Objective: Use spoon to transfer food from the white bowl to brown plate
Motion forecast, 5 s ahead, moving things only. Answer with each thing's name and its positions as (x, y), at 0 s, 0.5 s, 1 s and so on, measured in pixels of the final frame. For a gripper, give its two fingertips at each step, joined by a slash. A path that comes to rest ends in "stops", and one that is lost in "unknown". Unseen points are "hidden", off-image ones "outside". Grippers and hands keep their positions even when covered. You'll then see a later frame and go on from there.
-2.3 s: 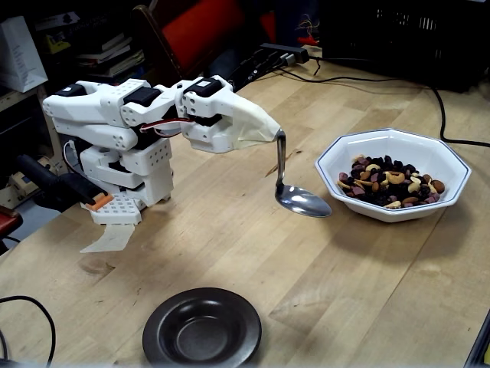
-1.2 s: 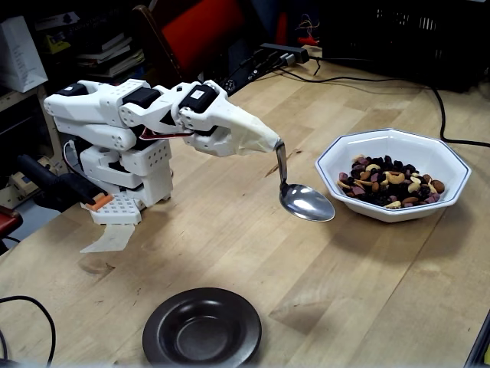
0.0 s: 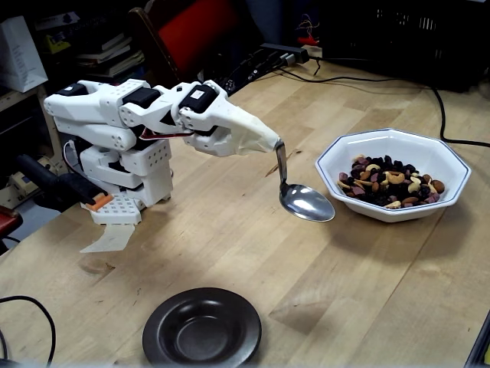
bent metal spoon: (299, 192) (299, 192) (299, 192) (299, 192) (299, 192) (299, 192) (301, 182) (312, 131) (351, 143) (346, 172) (357, 185)
gripper: (263, 141)/(264, 140) (263, 141)/(264, 140) (263, 141)/(264, 140) (263, 141)/(264, 140) (263, 142)/(264, 140) (263, 142)/(264, 140) (259, 120)/(260, 119) (264, 59)/(264, 58) (308, 74)/(309, 72) (316, 133)/(317, 131) (317, 122)/(317, 121)

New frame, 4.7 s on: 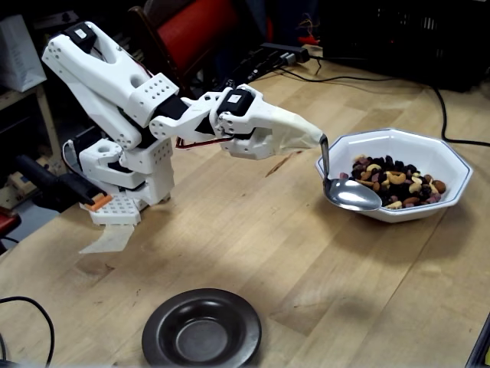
bent metal spoon: (345, 184) (365, 186) (380, 177) (386, 153) (379, 158) (376, 166) (374, 156) (372, 142) (363, 168) (371, 189) (371, 187)
gripper: (317, 122)/(317, 121) (325, 140)/(325, 139) (365, 115)/(366, 114) (372, 90)/(372, 89) (365, 106)/(365, 105) (365, 107)/(365, 106) (365, 104)/(365, 103) (360, 76)/(360, 76) (361, 107)/(360, 107) (369, 129)/(369, 129) (370, 121)/(370, 120)

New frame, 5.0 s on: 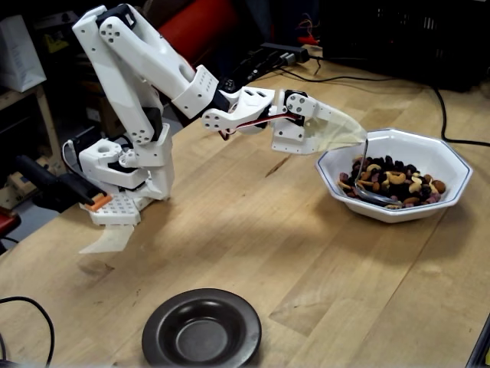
bent metal spoon: (371, 187) (373, 189) (375, 190) (377, 186) (378, 174) (380, 161) (383, 161) (386, 177) (348, 232) (289, 245) (240, 294)
brown almond: hidden hidden hidden hidden hidden hidden (396, 175) (399, 194) (361, 255) (298, 269) (245, 319)
small portion of dark raisins: (387, 192) (388, 192) (389, 192) (390, 188) (391, 178) (393, 168) (396, 170) (401, 188) (367, 250) (305, 266) (252, 316)
gripper: (370, 121)/(370, 120) (370, 118)/(369, 118) (369, 151)/(368, 151) (362, 146)/(361, 146) (365, 132)/(364, 131) (371, 102)/(371, 101) (375, 94)/(375, 93) (366, 114)/(366, 113) (329, 160)/(330, 159) (262, 154)/(263, 153) (220, 217)/(222, 216)

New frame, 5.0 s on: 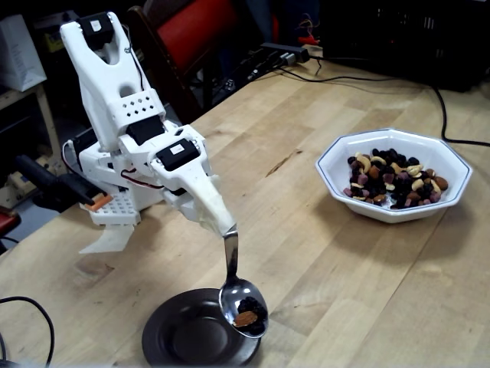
bent metal spoon: (240, 294) (217, 303) (199, 293) (181, 278) (163, 262) (167, 270) (178, 284) (184, 295) (176, 297) (170, 308) (185, 310)
brown almond: (245, 319) (220, 330) (199, 319) (178, 303) (158, 286) (164, 294) (177, 308) (184, 319) (173, 320) (176, 333) (204, 348)
small portion of dark raisins: (252, 316) (228, 325) (207, 316) (187, 301) (167, 286) (172, 293) (183, 306) (189, 316) (178, 319) (188, 338) (205, 333)
gripper: (220, 217)/(222, 216) (195, 226)/(197, 225) (165, 243)/(167, 242) (149, 178)/(151, 177) (148, 177)/(150, 177) (158, 221)/(160, 220) (170, 227)/(172, 226) (194, 219)/(195, 218) (193, 218)/(195, 217) (196, 235)/(198, 234) (220, 236)/(221, 236)

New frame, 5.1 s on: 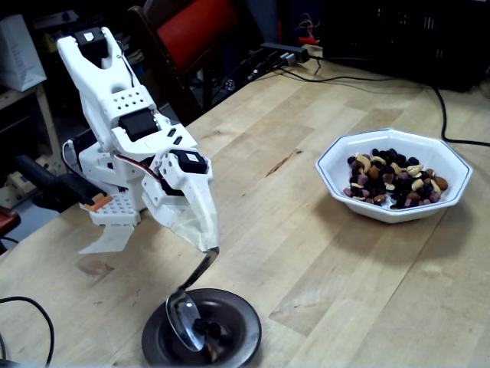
bent metal spoon: (188, 310) (184, 308) (192, 305) (240, 274) (295, 190) (320, 160) (317, 169) (307, 179) (292, 174) (290, 171) (299, 167)
brown almond: (211, 351) (194, 340) stops
gripper: (223, 236)/(225, 236) (225, 235)/(227, 236) (225, 235)/(226, 236) (252, 195)/(253, 195) (269, 105)/(270, 104) (287, 91)/(288, 90) (289, 98)/(290, 97) (289, 116)/(290, 115) (263, 109)/(264, 108) (254, 100)/(255, 99) (260, 103)/(260, 102)

